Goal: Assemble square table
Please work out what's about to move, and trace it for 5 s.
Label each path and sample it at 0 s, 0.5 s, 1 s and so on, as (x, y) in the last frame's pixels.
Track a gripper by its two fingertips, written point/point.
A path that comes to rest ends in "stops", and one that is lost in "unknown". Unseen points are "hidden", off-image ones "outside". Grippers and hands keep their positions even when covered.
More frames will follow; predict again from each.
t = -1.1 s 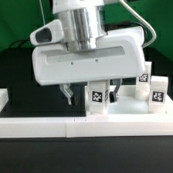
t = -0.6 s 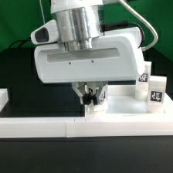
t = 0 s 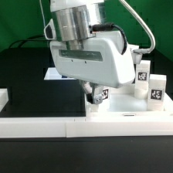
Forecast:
gripper: (95, 102)/(95, 102) (87, 99)/(98, 99) (75, 99)/(110, 94) (91, 85)/(127, 82) (90, 91)/(124, 87) (81, 93)/(115, 90) (91, 93)/(105, 91) (91, 94)/(106, 92) (92, 94)/(108, 94) (91, 95)/(105, 97) (93, 93)/(98, 97)

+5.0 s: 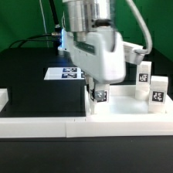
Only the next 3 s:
gripper: (93, 93)/(98, 97) (98, 93)/(95, 97) (93, 92)/(108, 98) (86, 94)/(116, 95) (89, 95)/(109, 95) (90, 94)/(103, 96) (88, 93)/(105, 96)

